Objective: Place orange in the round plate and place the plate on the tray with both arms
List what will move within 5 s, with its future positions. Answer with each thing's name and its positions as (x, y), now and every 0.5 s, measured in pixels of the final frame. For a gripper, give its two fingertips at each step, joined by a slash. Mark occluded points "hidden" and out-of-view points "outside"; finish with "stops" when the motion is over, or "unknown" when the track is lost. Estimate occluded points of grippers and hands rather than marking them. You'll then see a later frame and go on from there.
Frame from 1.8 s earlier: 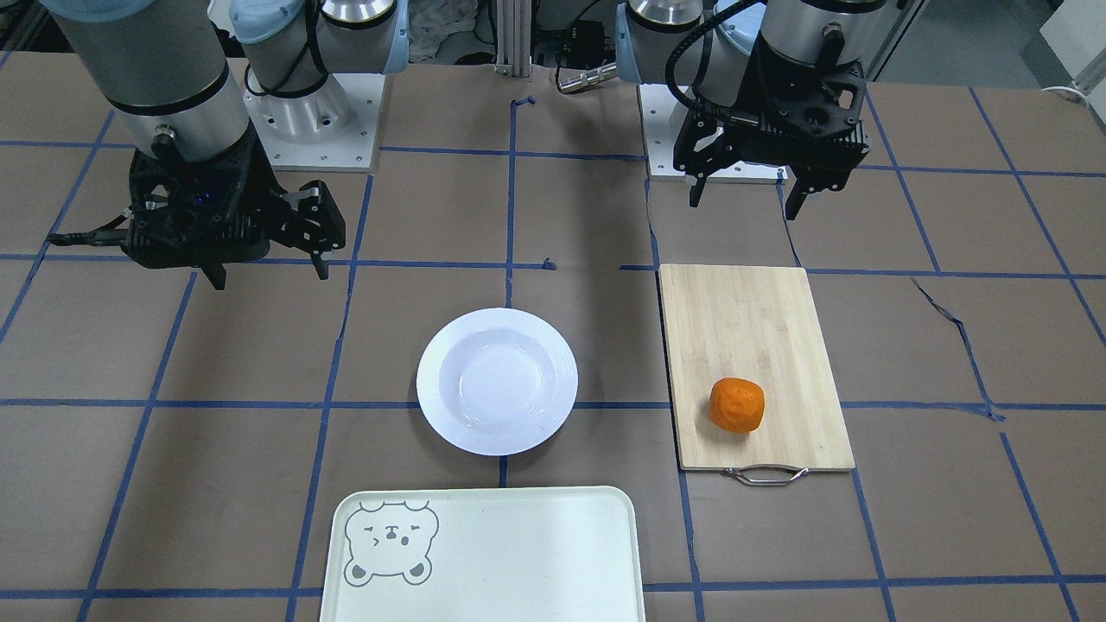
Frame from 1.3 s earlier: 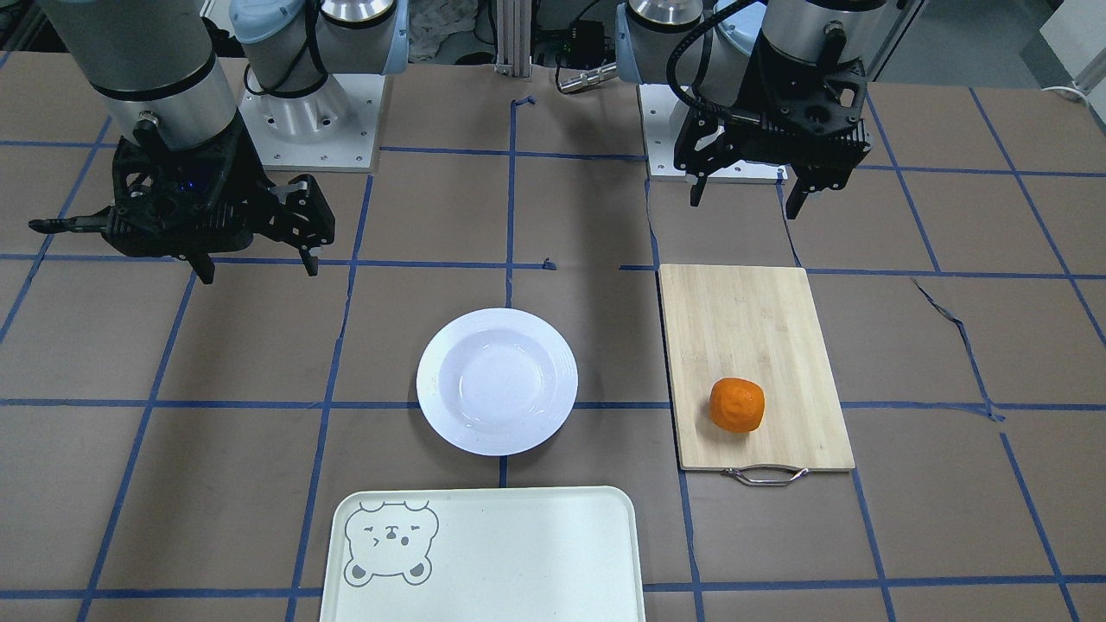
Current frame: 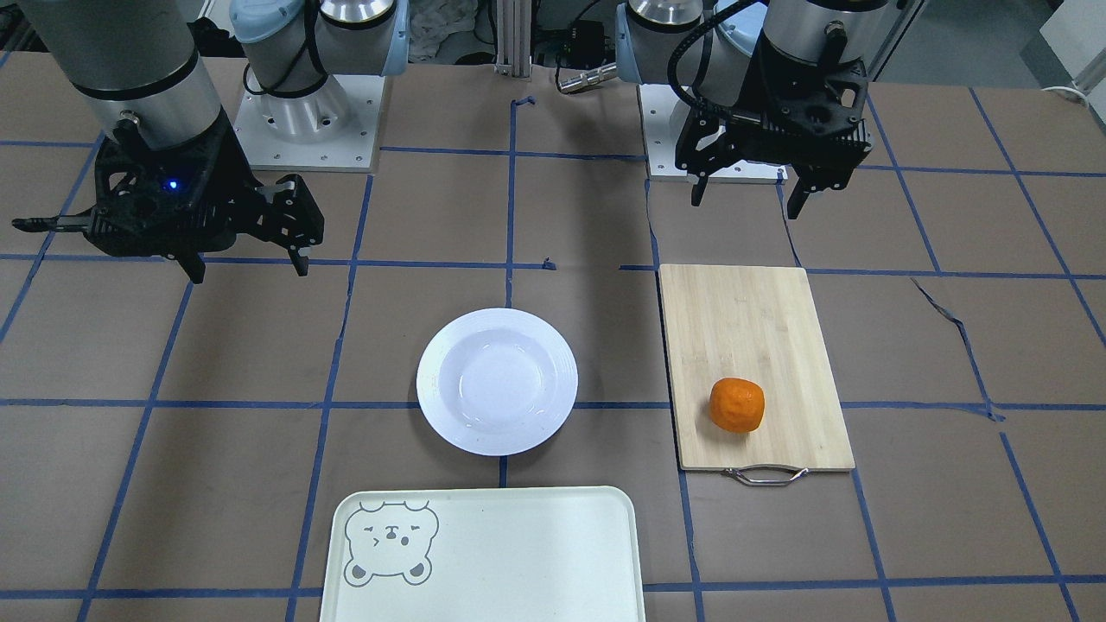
orange: (736, 404) (736, 404) (736, 404) (736, 404) (736, 404) (736, 404) (736, 404) (736, 404) (702, 398) (623, 384) (545, 370)
robot's left gripper: (791, 207)/(701, 196) (802, 208)/(712, 199) (806, 209)/(717, 200) (804, 207)/(716, 198) (797, 240)/(712, 232) (781, 335)/(705, 329) (782, 362)/(714, 355) (775, 367)/(715, 359) (767, 368)/(719, 361) (712, 359)/(663, 353) (594, 326)/(547, 331)

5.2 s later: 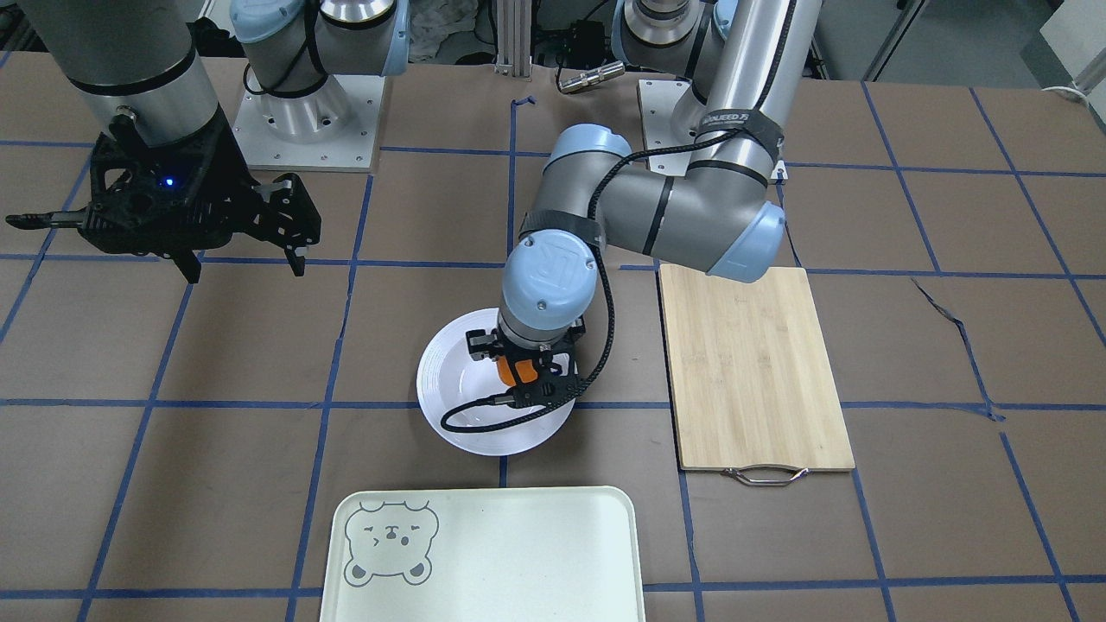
orange: (517, 365) (498, 361) (492, 359) (493, 359) (493, 359) (493, 359) (493, 359) (493, 359) (496, 361) (498, 381) (493, 447)
white round plate: (496, 380) (496, 380) (496, 380) (496, 380) (496, 380) (496, 380) (496, 380) (496, 380) (498, 384) (496, 401) (484, 454)
robot's left gripper: (553, 319)/(507, 329) (525, 310)/(480, 322) (546, 308)/(482, 324) (585, 258)/(507, 265) (606, 196)/(522, 189) (649, 191)/(566, 180) (739, 209)/(653, 201) (747, 205)/(661, 198) stops
robot's right gripper: (298, 270)/(202, 276) (298, 272)/(202, 277) (332, 285)/(246, 295) (383, 349)/(315, 353) (441, 367)/(389, 366) (461, 371)/(410, 367) (463, 373)/(419, 369) (462, 374)/(436, 372) (462, 371)/(453, 370) (457, 385)/(453, 384) (438, 434)/(434, 433)

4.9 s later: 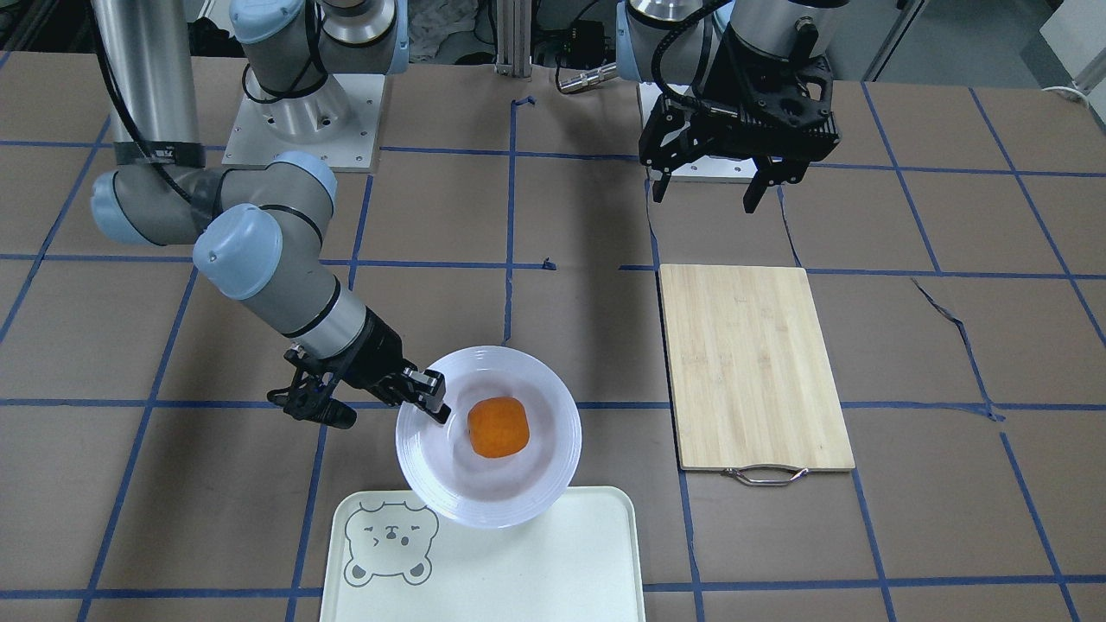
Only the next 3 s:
orange: (498, 427) (474, 525) (460, 589) (466, 577) (472, 566) stops
white round plate: (489, 435) (465, 527) (451, 589) (458, 590) stops
robot's right gripper: (445, 419)/(441, 418) (407, 531)/(403, 530) (407, 576)/(404, 575) (405, 581)/(371, 565) (326, 557)/(255, 545) (280, 353)/(187, 348) (293, 231)/(197, 229)

